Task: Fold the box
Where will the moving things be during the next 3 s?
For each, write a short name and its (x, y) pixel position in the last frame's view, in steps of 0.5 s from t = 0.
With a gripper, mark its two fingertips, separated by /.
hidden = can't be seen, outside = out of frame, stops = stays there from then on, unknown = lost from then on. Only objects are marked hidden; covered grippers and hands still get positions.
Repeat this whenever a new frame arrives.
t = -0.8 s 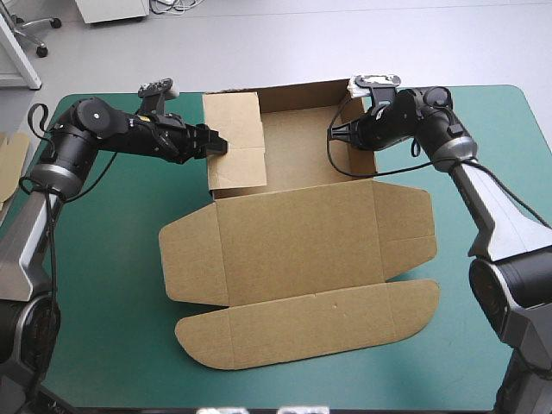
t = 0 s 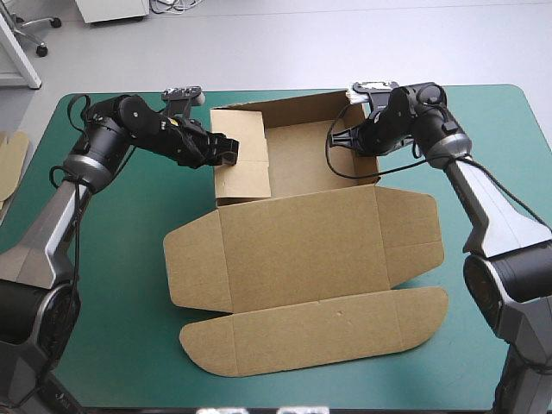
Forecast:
brown cardboard box: (304, 234) (301, 235) (292, 233) (291, 232) (293, 238) (292, 245) (291, 247)
left gripper: (235, 158)/(234, 162) (232, 163)/(230, 167) (224, 160)/(222, 165) (222, 161)/(219, 165) (224, 166)/(221, 171) (227, 175)/(223, 179) (228, 176)/(224, 179)
right gripper: (355, 152)/(361, 154) (352, 155)/(358, 157) (349, 157)/(354, 158) (351, 161)/(356, 162) (353, 168)/(359, 170) (351, 178)/(356, 180) (351, 180)/(356, 182)

